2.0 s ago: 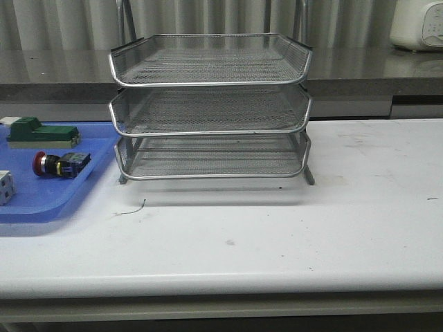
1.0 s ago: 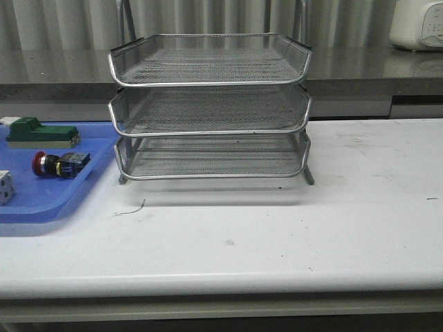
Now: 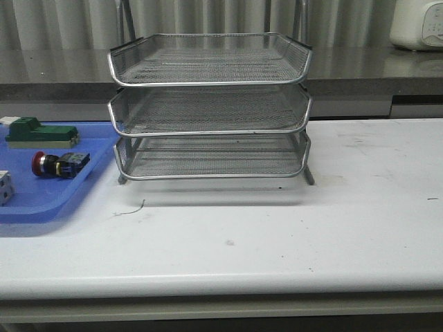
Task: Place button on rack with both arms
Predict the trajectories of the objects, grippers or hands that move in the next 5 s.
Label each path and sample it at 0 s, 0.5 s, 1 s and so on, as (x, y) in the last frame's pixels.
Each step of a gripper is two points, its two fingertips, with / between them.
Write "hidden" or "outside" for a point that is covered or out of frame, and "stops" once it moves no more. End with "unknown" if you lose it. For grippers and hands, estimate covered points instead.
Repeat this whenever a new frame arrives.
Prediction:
silver mesh rack tray: (210, 109) (210, 109) (210, 109) (210, 109) (210, 109) (209, 109) (207, 123) (206, 143) stops
robot's right gripper: outside outside outside (339, 112)/(374, 135) (295, 106)/(312, 126) (295, 115)/(300, 120) (304, 145)/(309, 151) (322, 177)/(329, 185) (338, 134)/(359, 154) (397, 65)/(397, 65) outside

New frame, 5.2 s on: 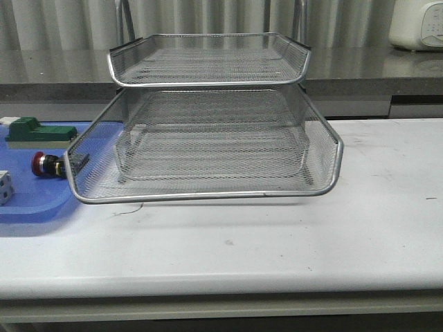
red-capped push button switch: (61, 165) (61, 165) (61, 165) (61, 165) (61, 165) (61, 165) (61, 165) (61, 165) (58, 164) (30, 106) (88, 110)
robot's left gripper: outside outside outside outside (5, 116)/(26, 132) (38, 157)/(55, 169) (54, 167)/(70, 179) (64, 166)/(78, 176) (66, 167)/(73, 173) (33, 102)/(44, 107) (5, 43)/(19, 45)

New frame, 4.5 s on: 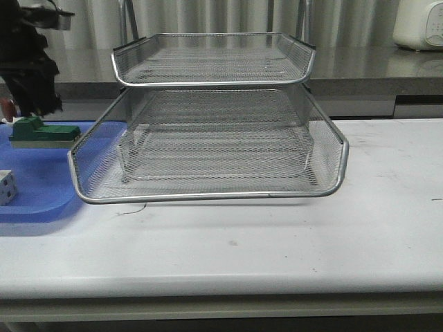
red-capped push button switch: (30, 106) (88, 110) (147, 114) (194, 121) (197, 138) stops
robot's left gripper: (33, 102)/(45, 107) (5, 43)/(19, 45) (162, 58)/(174, 62) (205, 128)/(218, 136) (198, 128)/(219, 139) (164, 84)/(170, 87) outside outside outside stops
robot's right gripper: outside outside outside outside outside outside outside outside outside outside (441, 32)/(441, 32)

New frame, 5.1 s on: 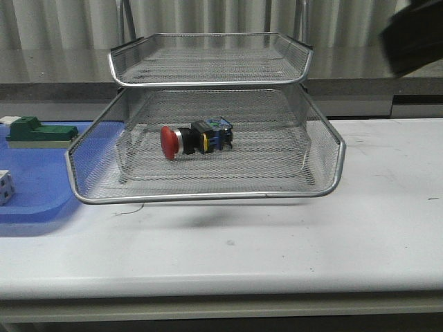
red-capped push button switch: (197, 138) (197, 138) (200, 125) (203, 112) (204, 104) stops
silver mesh rack tray: (206, 143) (206, 143) (208, 131) (209, 119) (210, 112) stops
robot's right gripper: (375, 51)/(375, 51) (161, 228)/(161, 228) (183, 226)/(184, 226) (220, 161)/(220, 161) (224, 141)/(225, 141) (287, 66)/(287, 66) outside outside outside stops

